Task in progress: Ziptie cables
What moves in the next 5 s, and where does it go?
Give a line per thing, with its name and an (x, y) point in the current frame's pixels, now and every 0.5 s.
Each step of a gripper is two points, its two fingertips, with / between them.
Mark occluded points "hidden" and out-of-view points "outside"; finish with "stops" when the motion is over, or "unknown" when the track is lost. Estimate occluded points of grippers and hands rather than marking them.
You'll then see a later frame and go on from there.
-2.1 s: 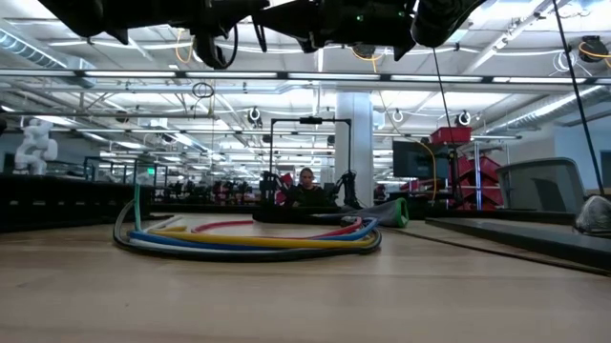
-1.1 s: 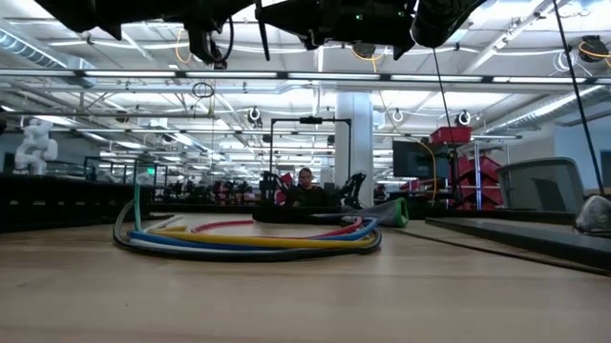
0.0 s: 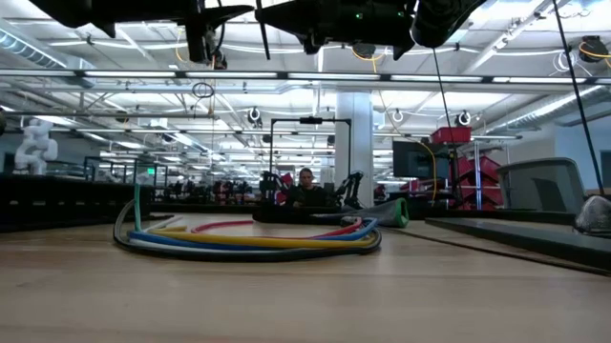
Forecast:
black zip tie: (263, 23) (263, 24) (263, 25) (263, 25) (263, 25) (263, 26) (270, 62) (277, 77) (271, 48) (246, 30) (238, 36)
robot's left gripper: (255, 5)/outside outside outside outside (262, 4)/outside (261, 2)/outside outside outside (220, 18)/(215, 5) (237, 38)/(226, 62) outside/(229, 25)
robot's right gripper: (258, 13)/(258, 13) (258, 15)/(258, 15) (258, 17)/(258, 17) (258, 16)/(258, 16) (258, 15)/(258, 15) (260, 18)/(260, 18) (260, 21)/(260, 21) (261, 16)/(261, 16) (277, 23)/(277, 23) (254, 65)/(254, 65) (250, 74)/(250, 74)

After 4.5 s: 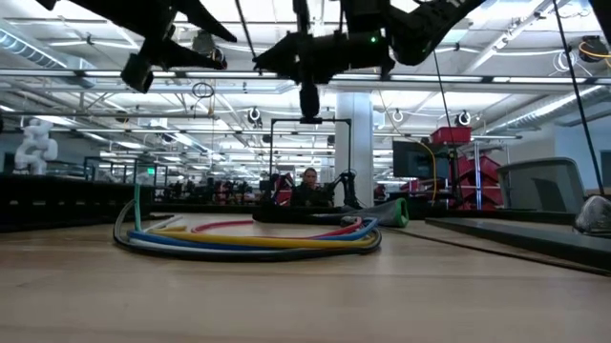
black zip tie: (246, 30) (238, 36) (232, 39) (231, 34) (229, 31) (233, 31) (241, 25) (244, 24) stops
robot's left gripper: (237, 38)/(226, 62) outside/(229, 25) outside outside outside outside outside outside outside outside outside
robot's right gripper: (254, 65)/(254, 65) (250, 74)/(250, 74) (251, 75)/(251, 75) (251, 73)/(251, 73) (243, 47)/(243, 47) (243, 38)/(243, 38) (243, 35)/(243, 35) (247, 18)/(247, 18) (246, 33)/(246, 33) (244, 34)/(244, 34) (245, 29)/(245, 29)

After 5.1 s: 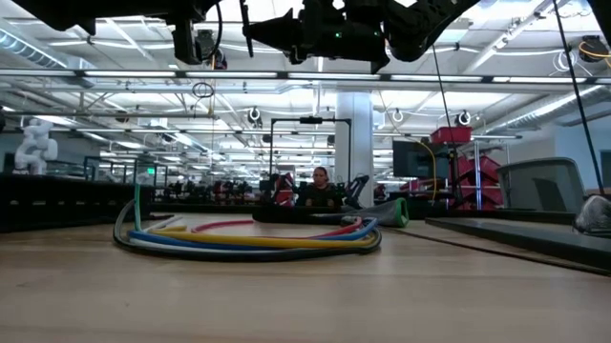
robot's left gripper: outside outside outside outside outside outside outside outside outside outside (229, 15)/outside
robot's right gripper: (246, 28)/(246, 28) (247, 23)/(247, 23) (245, 25)/(245, 25) (243, 21)/(243, 21) (242, 16)/(242, 16) stops

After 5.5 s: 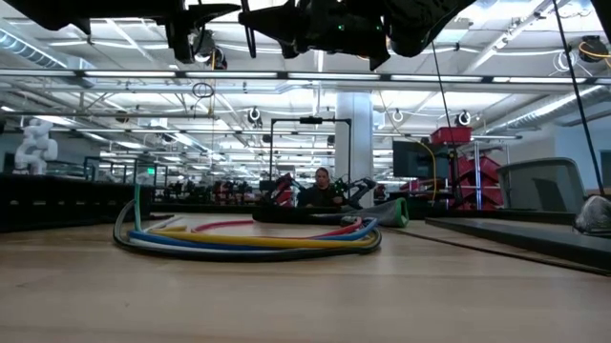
black zip tie: (249, 26) (249, 27) (249, 27) (249, 28) (248, 30) (248, 27) (248, 27) (250, 25) (245, 23) (239, 21) (233, 19)
robot's left gripper: (241, 3)/outside (248, 12)/outside outside outside outside outside outside outside outside outside outside
robot's right gripper: (242, 16)/(242, 16) (242, 17)/(242, 17) (242, 17)/(242, 17) (242, 17)/(242, 17) (242, 16)/(242, 16) (242, 15)/(242, 15) (242, 16)/(242, 16) (242, 13)/(242, 13) (240, 27)/(240, 27) (236, 26)/(236, 26) (236, 46)/(236, 46)

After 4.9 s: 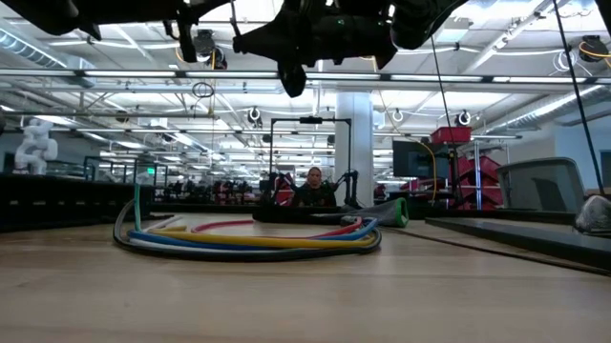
black zip tie: (234, 19) (231, 20) (228, 21) (222, 113) (215, 205) (214, 224) stops
black cable duct cover: (530, 236) (530, 236) (530, 236) (530, 236) (530, 236) (529, 236) (505, 239) (413, 251) stops
black zip tie: (506, 253) (506, 253) (506, 253) (506, 253) (506, 253) (506, 253) (474, 255) (346, 261) stops
robot's left gripper: outside (229, 0)/(229, 0) outside outside outside (210, 50)/(205, 24) (204, 64)/(204, 41) (214, 37)/(217, 17) (200, 43)/(202, 25) (180, 10)/outside (174, 5)/outside
robot's right gripper: (236, 42)/(236, 42) (238, 53)/(238, 53) (240, 59)/(240, 59) (244, 76)/(244, 78) (324, 156)/(326, 169) (455, 144)/(453, 157) (486, 223)/(493, 237) (285, 97)/(293, 115) (229, 174)/(237, 179) (216, 204)/(239, 207) (225, 205)/(246, 208)

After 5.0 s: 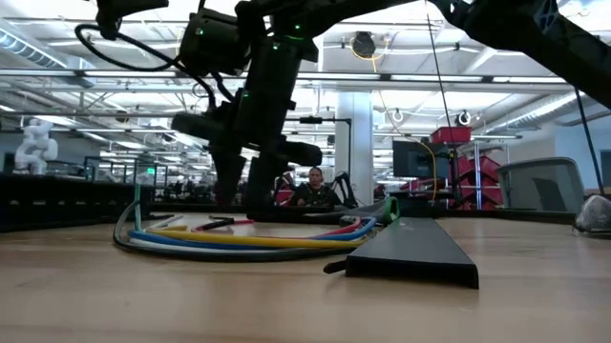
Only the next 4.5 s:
black zip tie: (214, 224) (214, 224) (223, 222) (238, 221) (243, 222) (243, 222) (243, 222) (247, 221) (267, 205) (329, 161)
robot's right gripper: (225, 205)/(246, 208) (221, 220)/(241, 222) (239, 230)/(242, 230) (250, 200)/(250, 200) (247, 161)/(248, 161) (258, 208)/(277, 209) (240, 208)/(260, 211) (255, 236)/(258, 236) (280, 191)/(280, 191) (367, 145)/(367, 145)

